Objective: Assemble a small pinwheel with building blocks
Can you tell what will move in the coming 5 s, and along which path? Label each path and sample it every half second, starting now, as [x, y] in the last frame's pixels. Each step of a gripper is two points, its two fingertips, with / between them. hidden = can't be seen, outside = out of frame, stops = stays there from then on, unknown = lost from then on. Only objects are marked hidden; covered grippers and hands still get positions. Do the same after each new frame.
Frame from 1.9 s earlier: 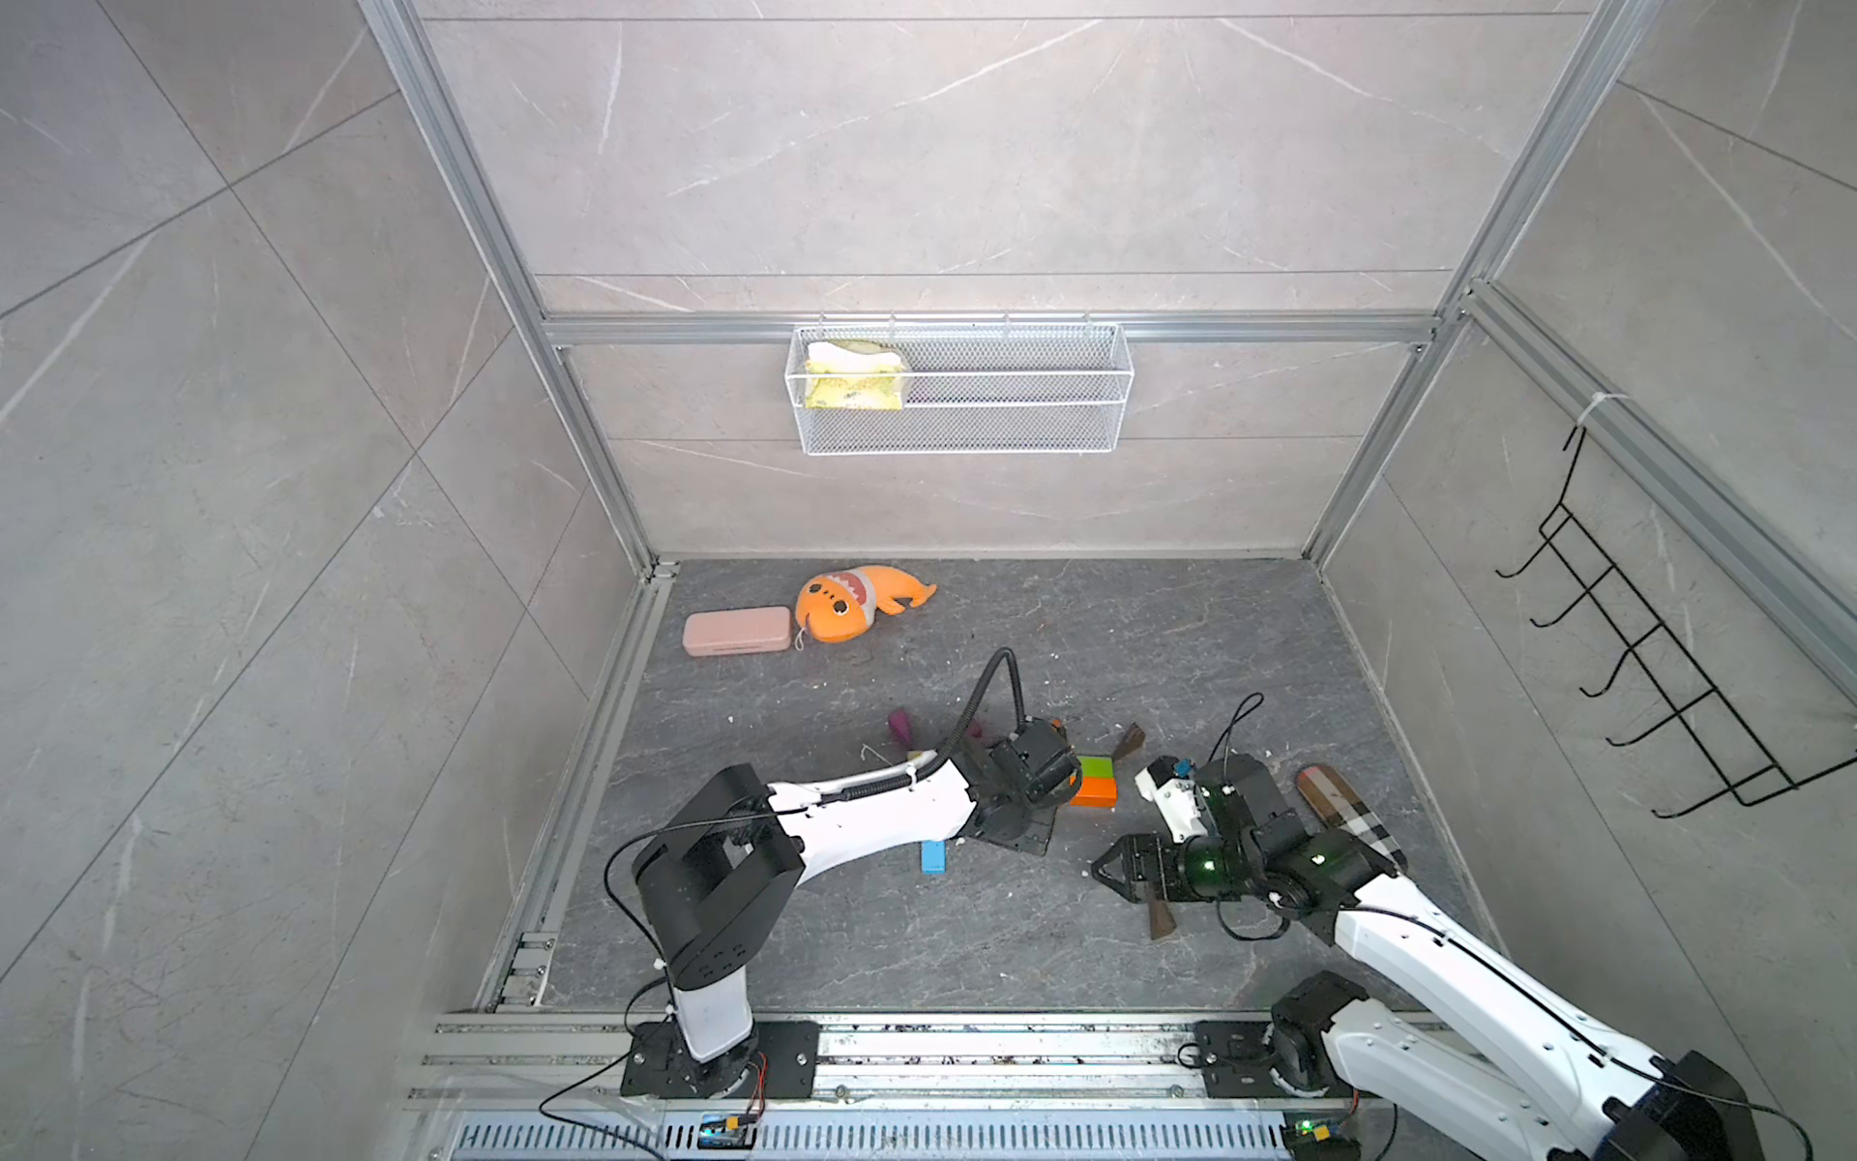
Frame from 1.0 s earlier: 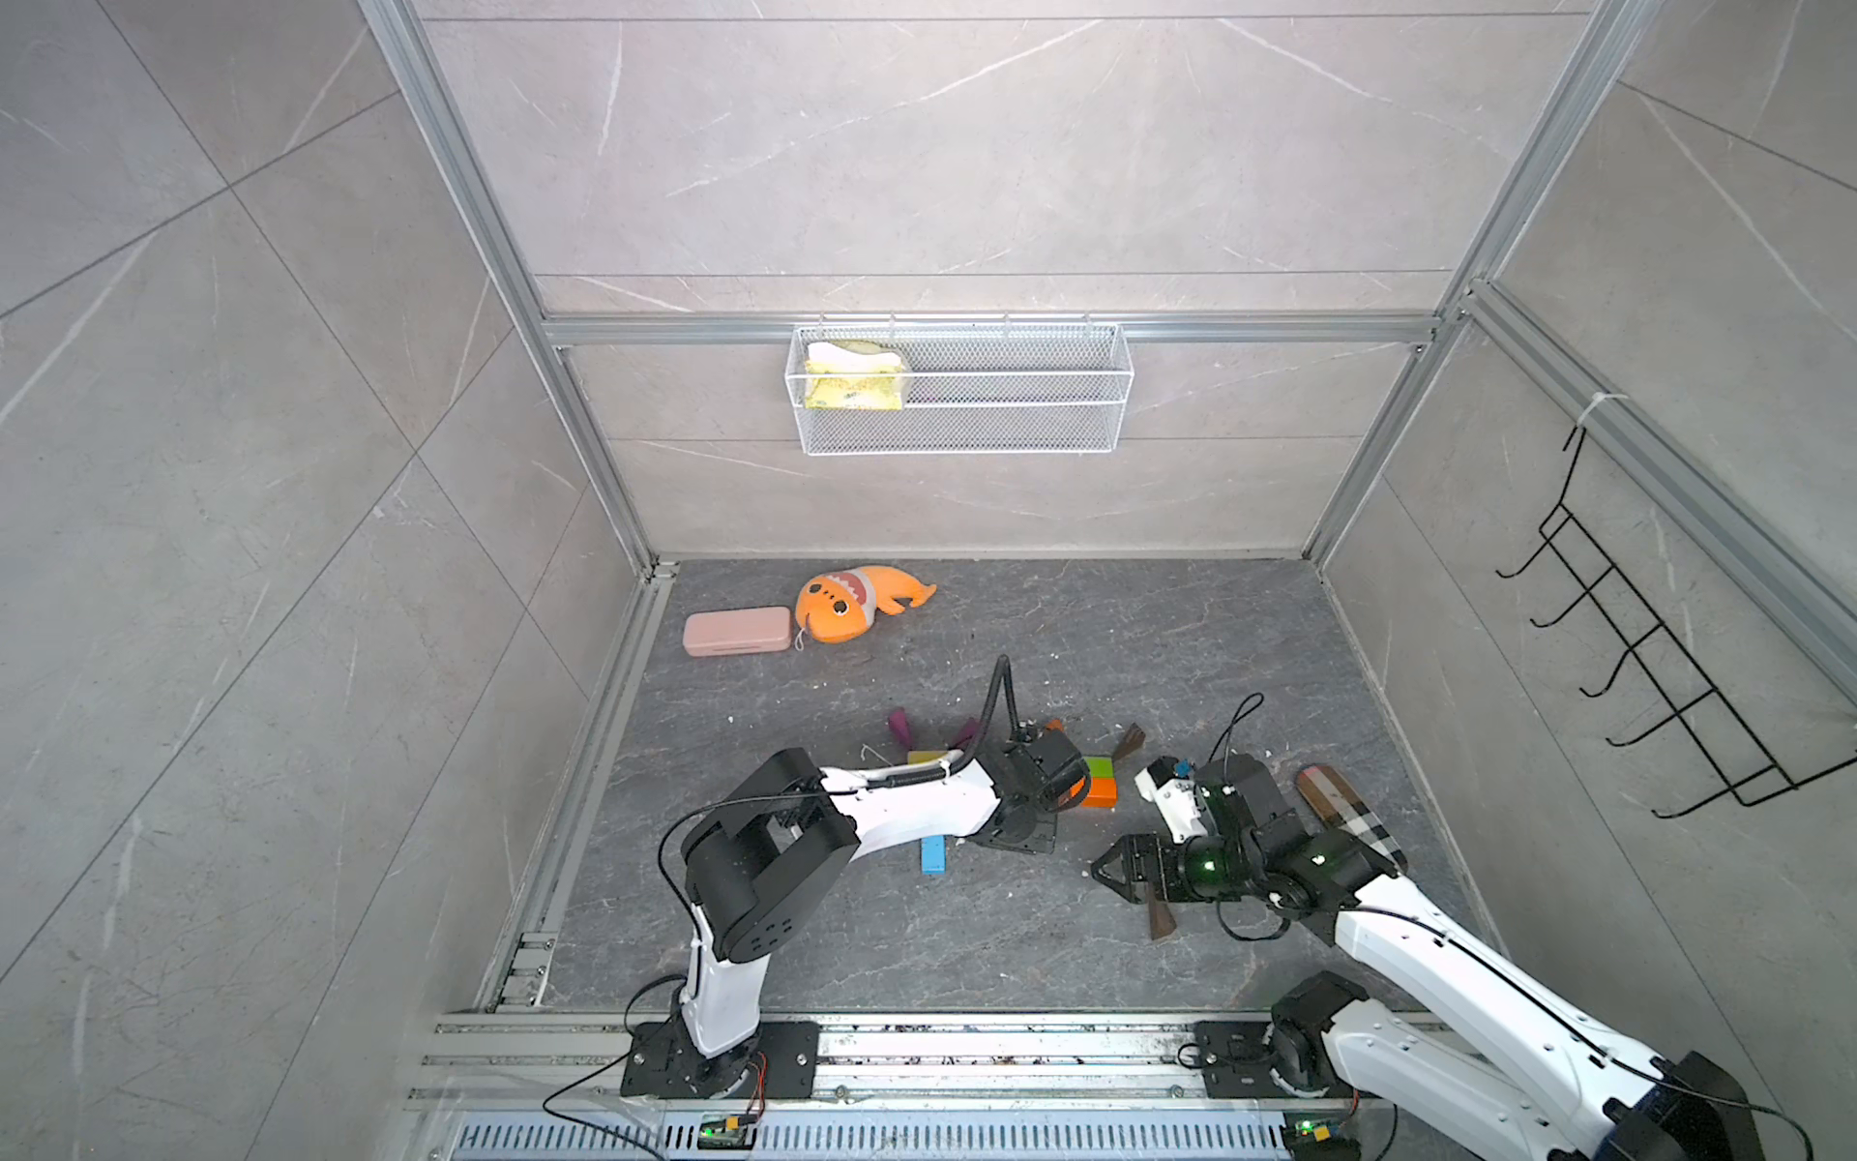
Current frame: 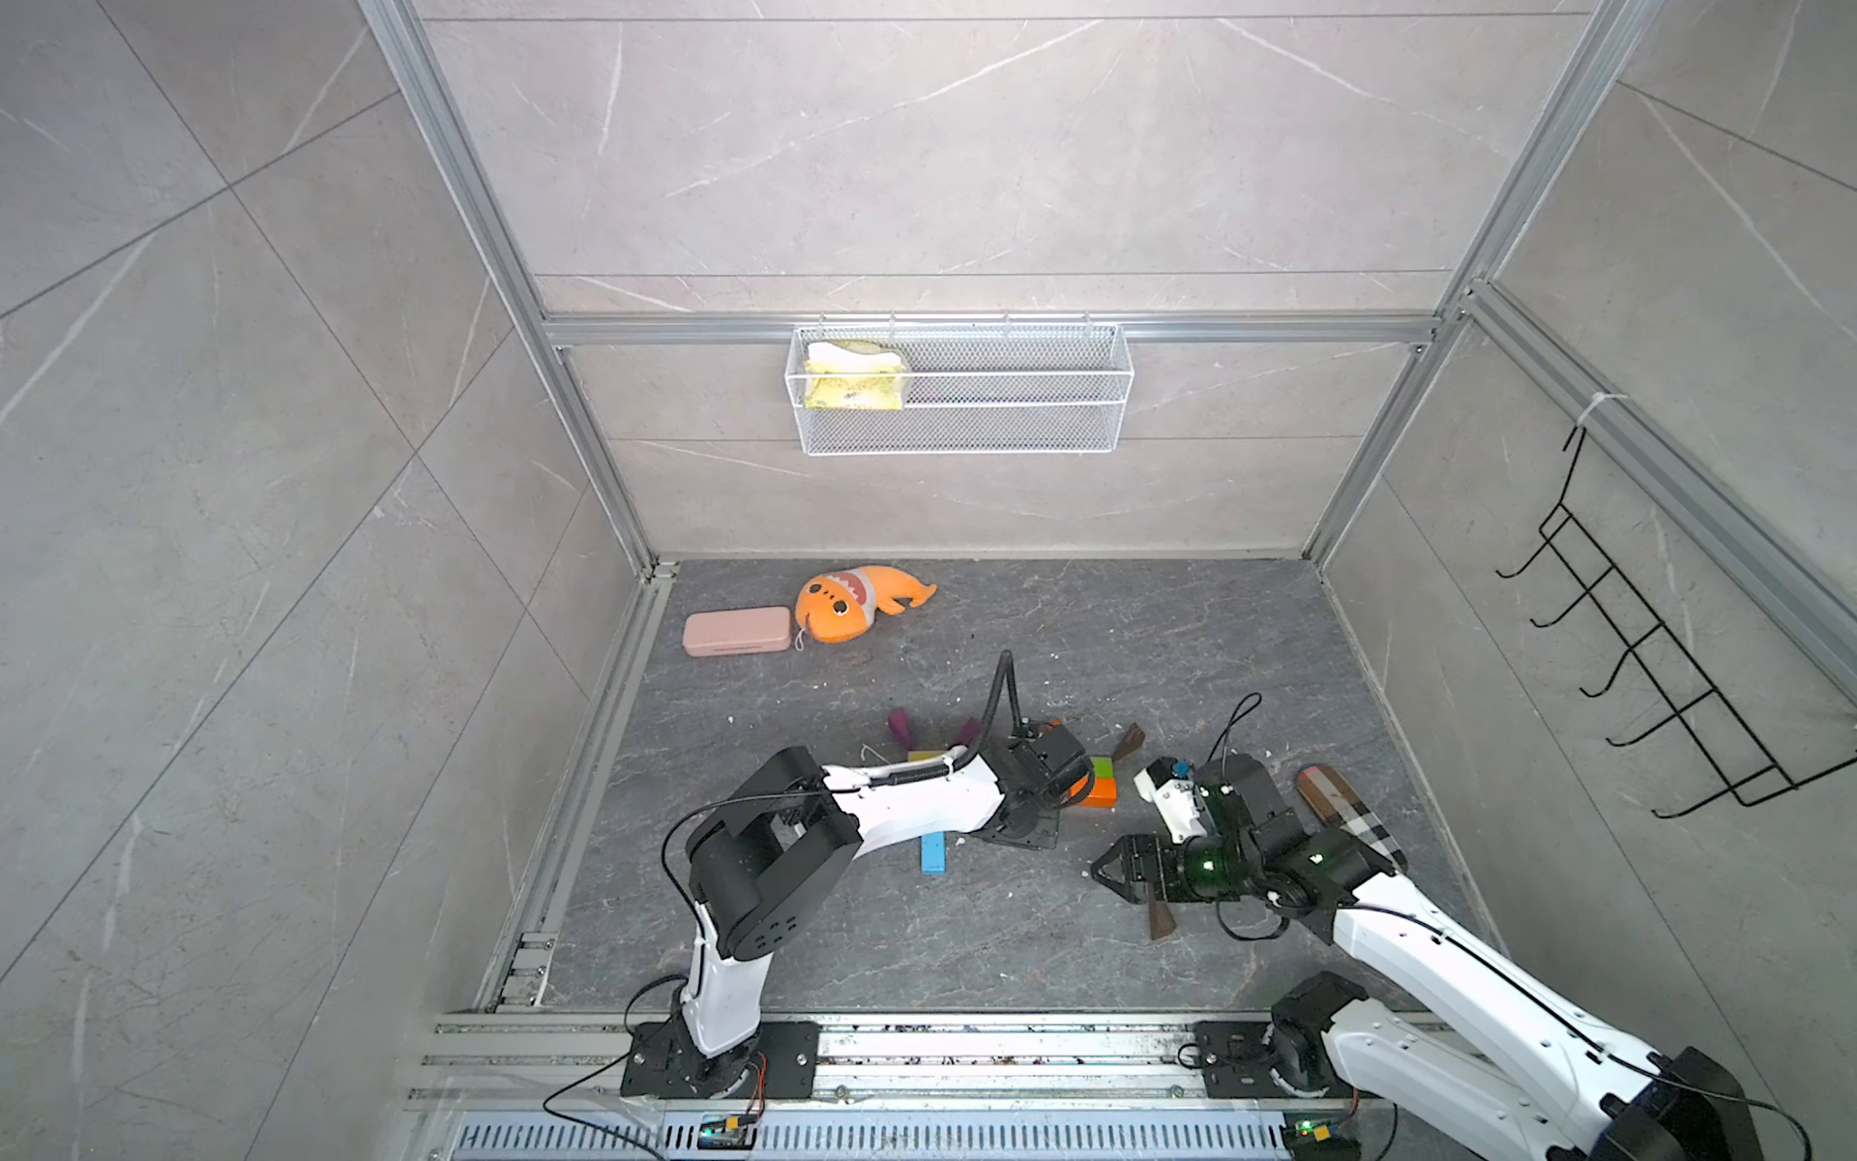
left gripper: [1053, 848]/[1062, 821] [1055, 843]/[1064, 817] [1050, 840]/[1061, 814] [1049, 847]/[1069, 807] [1021, 926]/[1062, 897] [1009, 939]/[1052, 912] [1003, 930]/[1046, 906] [992, 903]/[1036, 877] [966, 801]/[1001, 769] [960, 778]/[989, 746] [957, 782]/[986, 752]
right gripper: [1091, 868]/[1129, 897] [1091, 868]/[1129, 897] [1093, 866]/[1131, 897] [1136, 863]/[1157, 893] [1152, 897]/[1158, 938] [1142, 907]/[1147, 940] [1132, 896]/[1140, 930] [1117, 874]/[1126, 906] [1140, 789]/[1152, 824] [1149, 755]/[1172, 784] [1147, 783]/[1178, 814]

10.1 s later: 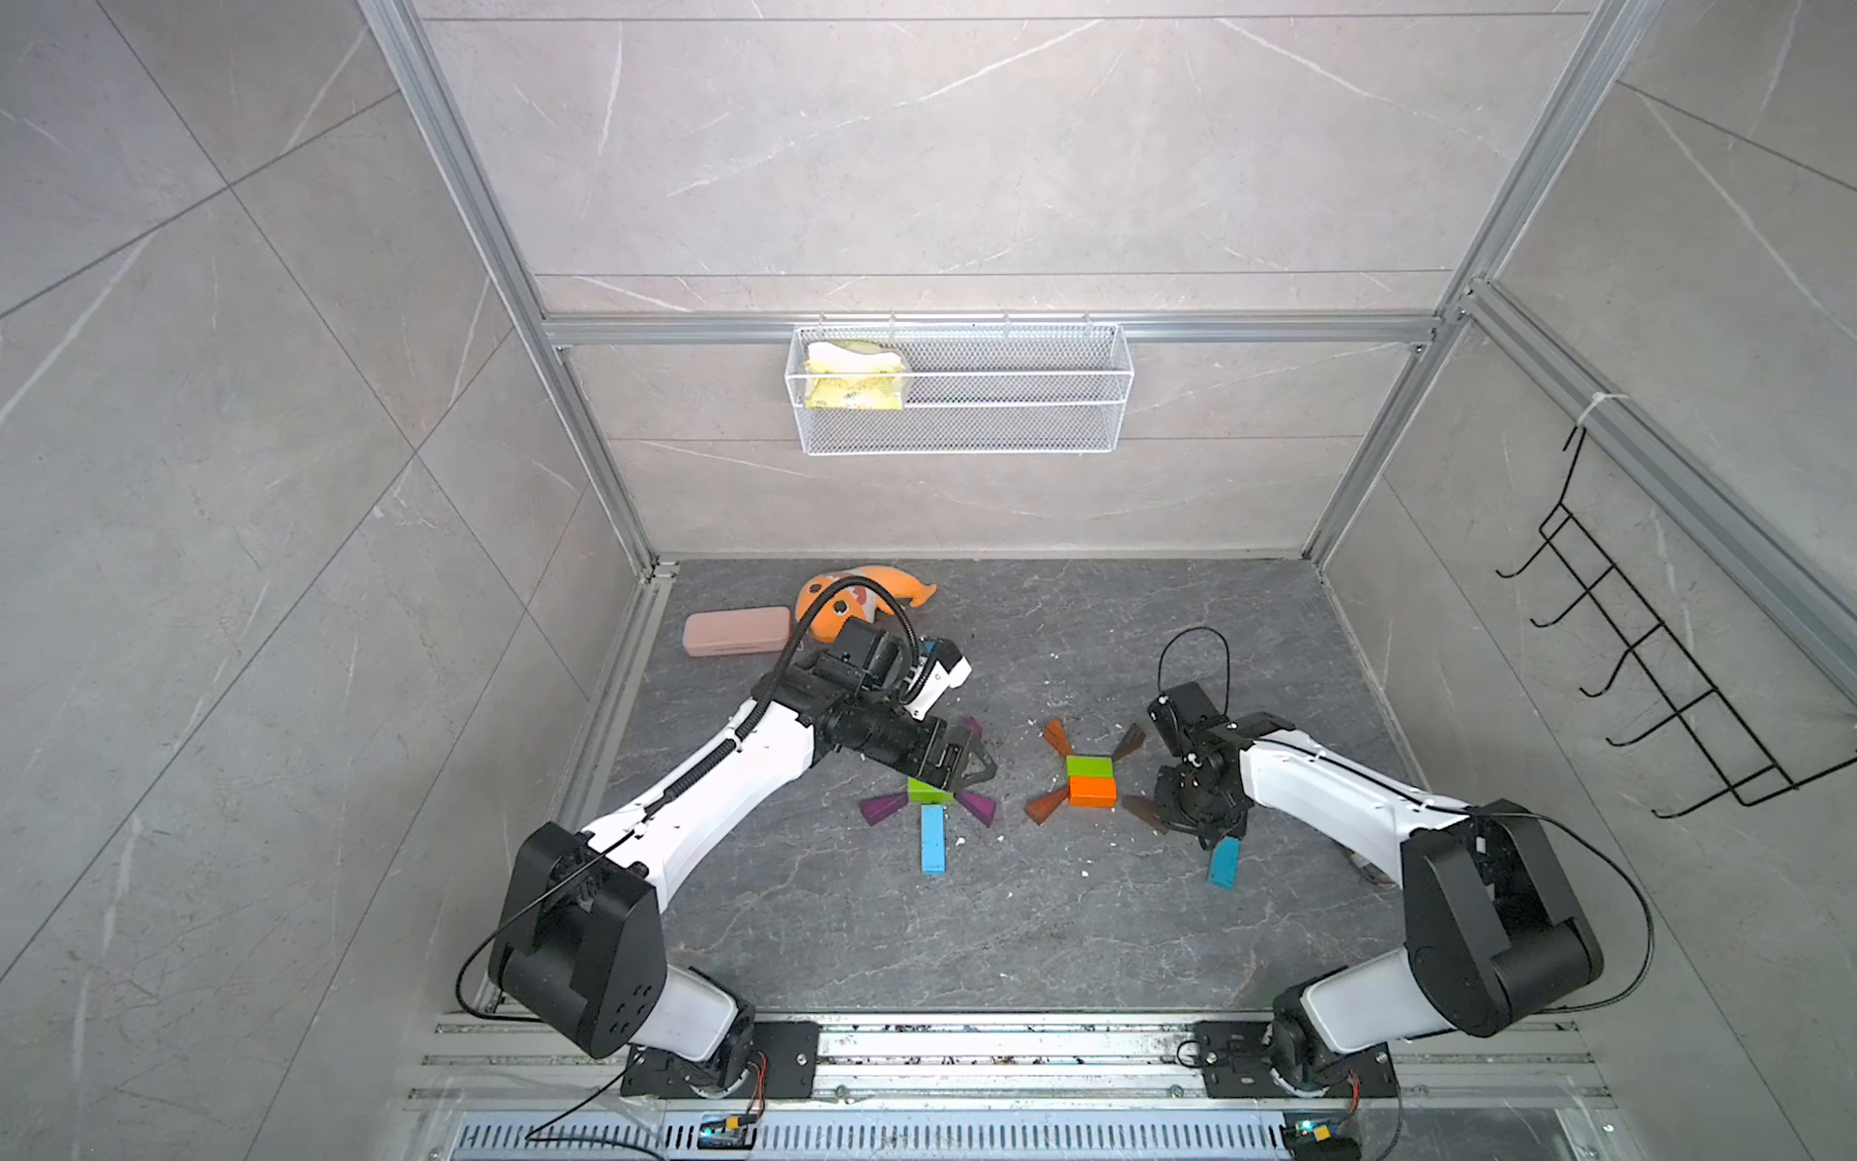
teal rectangular block: [1225, 850] [1225, 850] [1225, 850] [1225, 850] [1225, 850] [1225, 850] [1225, 850] [1225, 850] [1229, 850] [1182, 837] [1129, 864]
left gripper: [966, 792]/[995, 763] [968, 792]/[997, 765] [969, 792]/[998, 766] [969, 792]/[998, 766] [969, 792]/[998, 766] [969, 792]/[998, 766] [971, 802]/[1005, 777] [984, 825]/[1021, 804] [986, 832]/[1024, 812] [980, 838]/[1020, 815] [939, 838]/[973, 804]
right gripper: [1152, 807]/[1172, 830] [1152, 807]/[1170, 830] [1151, 805]/[1168, 829] [1152, 803]/[1170, 826] [1161, 801]/[1178, 824] [1169, 798]/[1187, 821] [1193, 822]/[1230, 843] [1200, 846]/[1245, 869] [1208, 848]/[1248, 869] [1164, 836]/[1199, 854] [1107, 867]/[1149, 875]

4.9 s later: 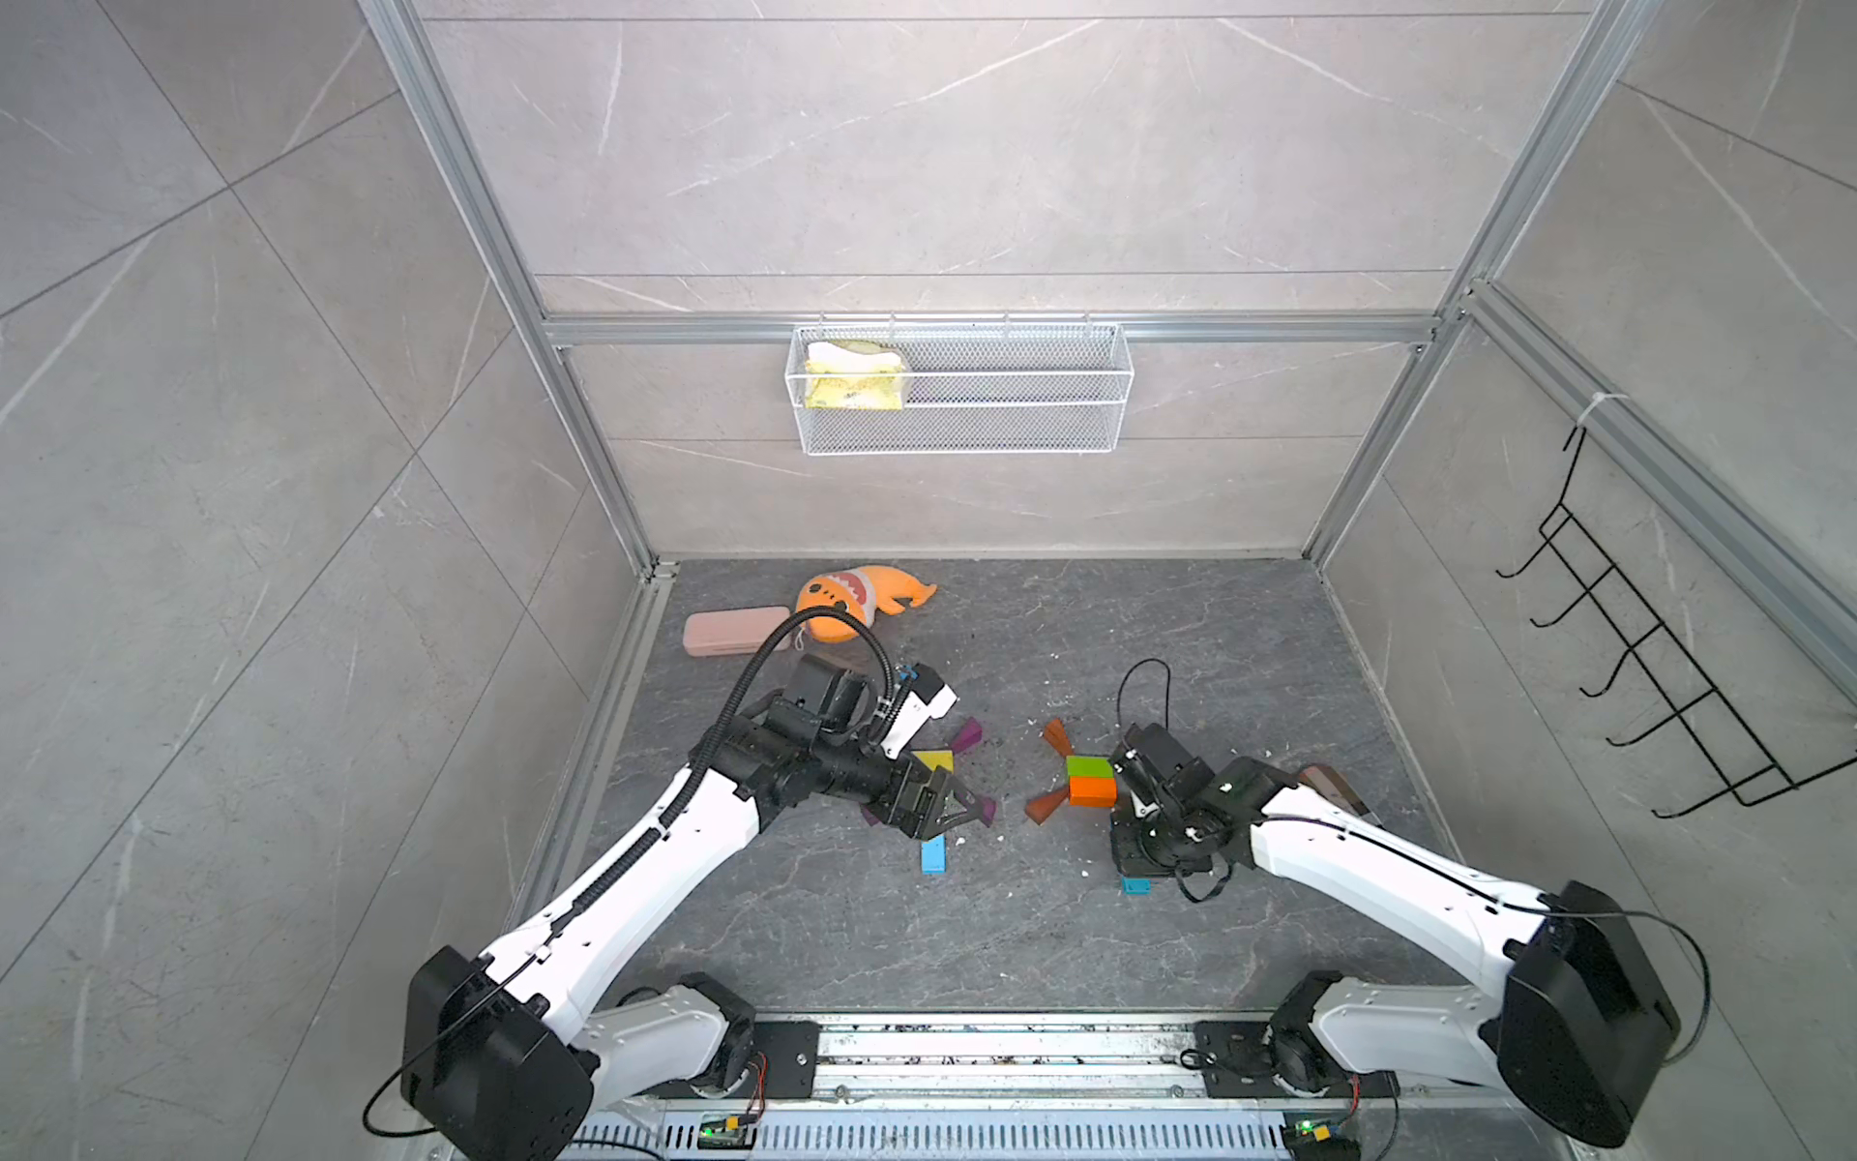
teal rectangular block: [1134, 862] [1105, 874] [1097, 856] [1097, 852] [1097, 850] [1097, 848] [1097, 845] [1097, 845] [1097, 845] hidden hidden
right gripper: [1114, 865]/[1155, 874] [1079, 877]/[1126, 882] [1071, 862]/[1117, 868] [1070, 860]/[1117, 866] [1069, 857]/[1117, 863] [1068, 854]/[1117, 860] [1068, 853]/[1117, 859] [1068, 853]/[1117, 859] [1068, 853]/[1117, 859] [1070, 871]/[1123, 875] [1067, 881]/[1123, 884]

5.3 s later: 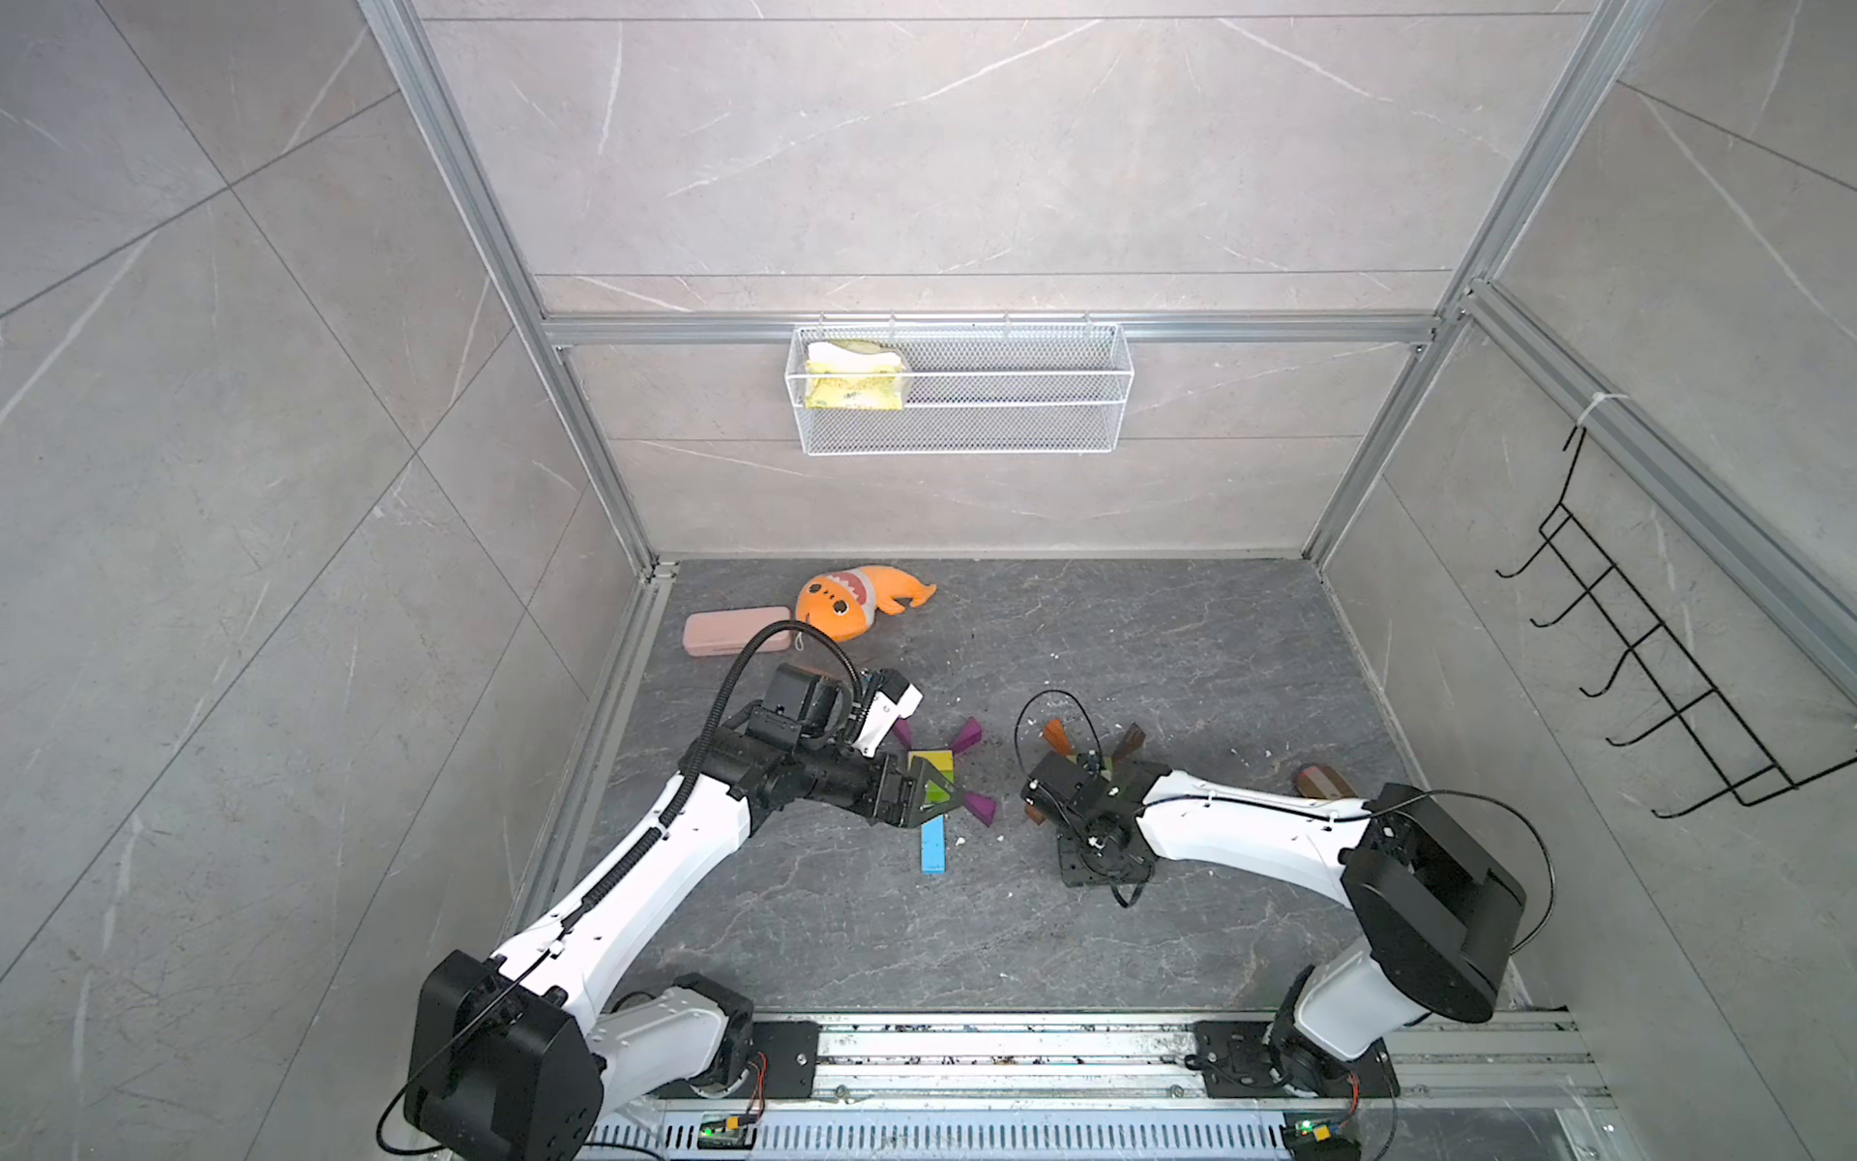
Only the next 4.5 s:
left gripper: [920, 827]/[952, 792] [920, 827]/[952, 792] [920, 827]/[952, 792] [918, 827]/[952, 791] [859, 808]/[872, 758] [783, 795]/[780, 737] [766, 787]/[762, 734] [778, 774]/[772, 728] stops
right gripper: [1062, 879]/[1120, 882] [1062, 879]/[1120, 882] [1064, 879]/[1120, 882] [1072, 860]/[1120, 867] [1151, 781]/[1164, 814] [1205, 741]/[1196, 787] [1188, 736]/[1182, 782] [1164, 723]/[1161, 773] stops

